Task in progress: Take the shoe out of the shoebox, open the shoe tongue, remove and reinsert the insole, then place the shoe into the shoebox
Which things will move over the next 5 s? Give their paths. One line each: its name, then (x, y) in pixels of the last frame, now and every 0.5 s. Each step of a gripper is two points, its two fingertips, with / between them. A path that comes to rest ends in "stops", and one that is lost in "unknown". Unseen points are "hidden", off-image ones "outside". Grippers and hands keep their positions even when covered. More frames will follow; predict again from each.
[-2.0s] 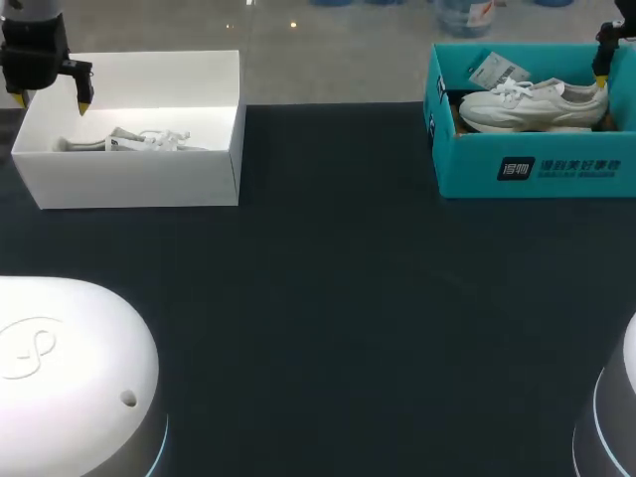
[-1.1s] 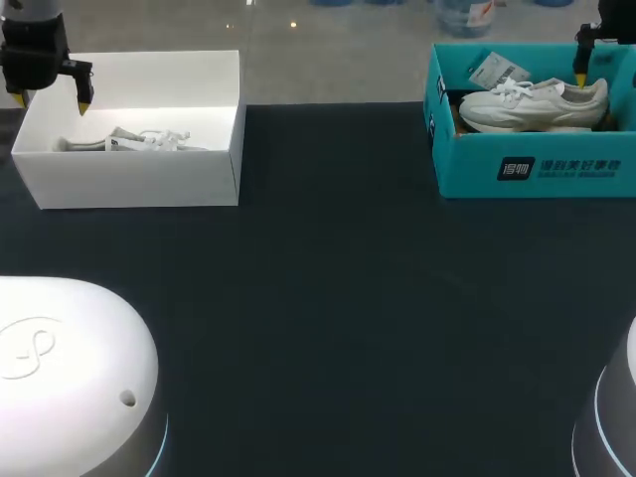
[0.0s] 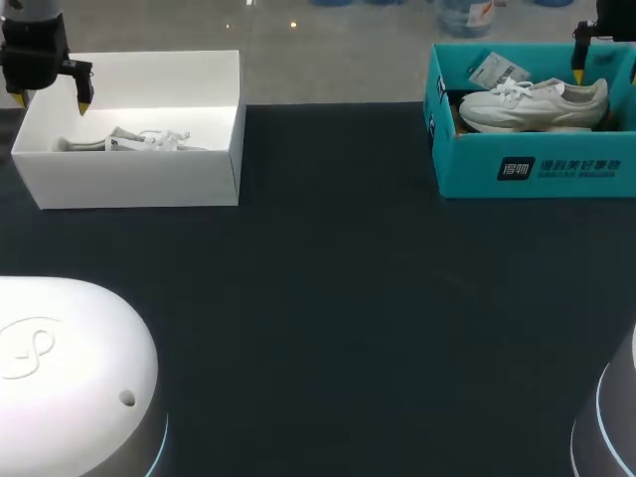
white sneaker: (535, 107) (535, 107) (535, 107) (535, 107) (535, 107) (535, 107) (541, 92) (549, 72) (559, 37) (562, 10) (563, 0)
robot's right gripper: (581, 82)/(629, 82) (581, 85)/(627, 86) (584, 86)/(628, 89) (576, 89)/(620, 92) (577, 96)/(619, 99) (583, 99)/(614, 101) (601, 100)/(608, 100) (613, 65)/(618, 65) outside outside outside

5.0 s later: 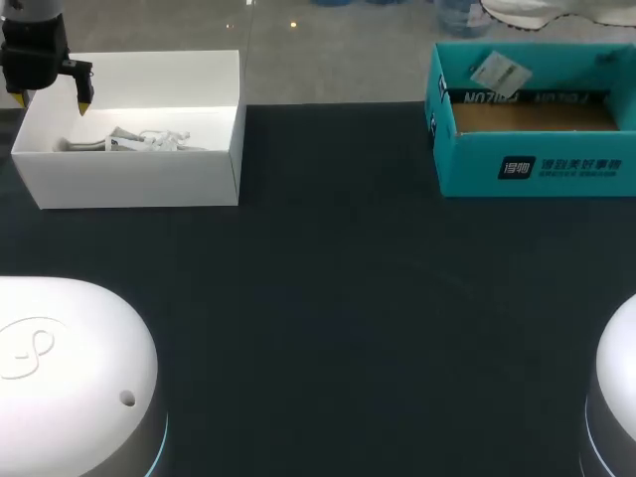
white sneaker: (563, 0) (547, 3) (495, 44) (447, 112) (433, 148) (431, 150) (399, 206) (392, 223) (382, 245) (363, 280) (353, 308)
robot's right gripper: outside outside (586, 26)/(591, 25) (542, 99)/(548, 98) (531, 130)/(537, 130) (530, 133)/(536, 133) (499, 189)/(505, 188) (495, 204)/(501, 204) (481, 225)/(487, 225) (454, 267)/(459, 267) (439, 300)/(444, 299)

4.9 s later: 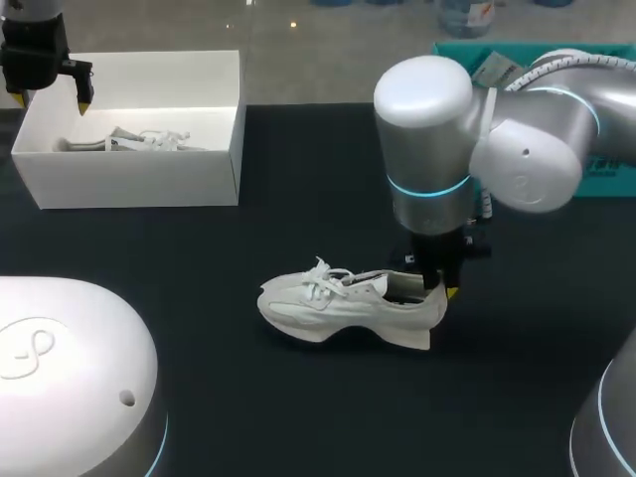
robot's right gripper: (442, 294)/(446, 294) (430, 304)/(447, 303) (409, 280)/(462, 265) (442, 296)/(485, 262) (471, 284)/(493, 240) (499, 276)/(501, 227) (499, 276)/(501, 227) (495, 273)/(498, 224) (510, 291)/(508, 241) (516, 311)/(512, 260) (506, 326)/(503, 275)

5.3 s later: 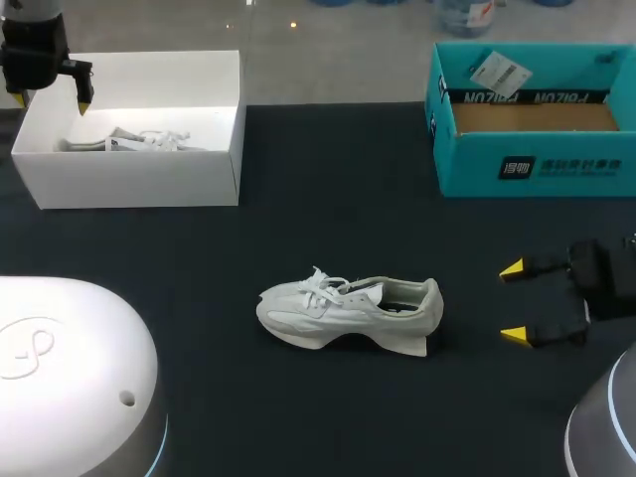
robot's right gripper: (504, 333)/(503, 282) (502, 335)/(502, 284) (502, 335)/(502, 283) (502, 335)/(502, 283) (500, 335)/(499, 283) (487, 345)/(488, 293) (464, 346)/(466, 296) (460, 347)/(463, 299) (461, 348)/(463, 300) (448, 350)/(450, 302) (433, 349)/(434, 301)

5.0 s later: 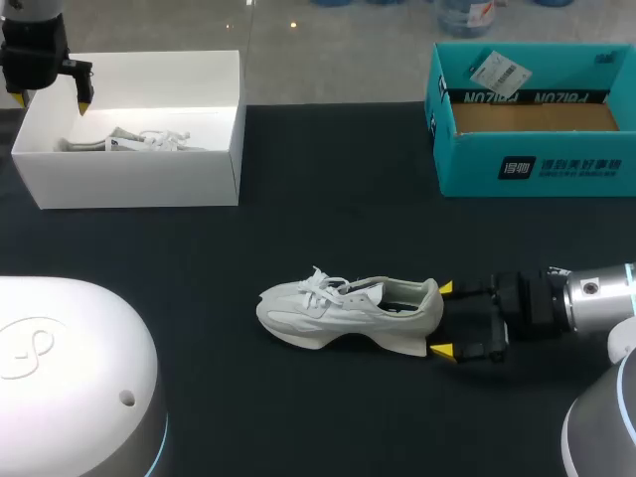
robot's left gripper: (81, 112)/(29, 105) (81, 112)/(29, 105) (81, 112)/(29, 105) (81, 112)/(29, 105) (81, 112)/(29, 105) (81, 112)/(29, 105) (73, 122)/(20, 117) (81, 126)/(27, 124) (75, 134)/(18, 134) (76, 132)/(18, 140) (92, 146)/(37, 160)
robot's right gripper: (433, 349)/(434, 301) (422, 348)/(423, 302) (420, 343)/(420, 298) (419, 339)/(418, 303) stops

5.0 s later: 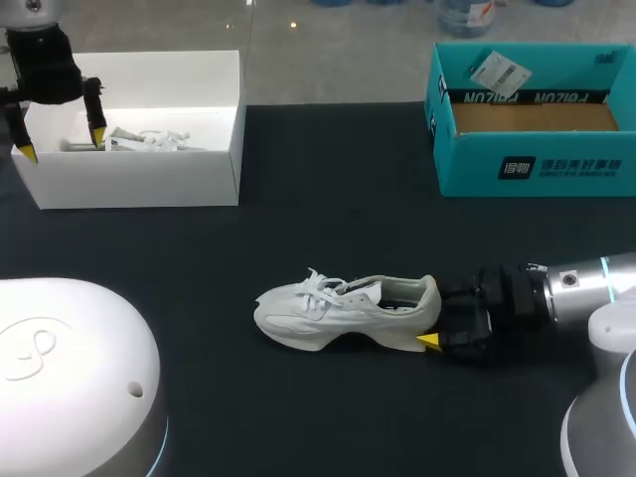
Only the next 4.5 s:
robot's left gripper: (92, 146)/(37, 160) (114, 185)/(71, 214) (109, 184)/(87, 225) (141, 224)/(145, 265) (188, 249)/(211, 291) (184, 243)/(216, 279) (227, 260)/(281, 280) (263, 263)/(319, 281) (292, 262)/(349, 277) (319, 275)/(376, 288)

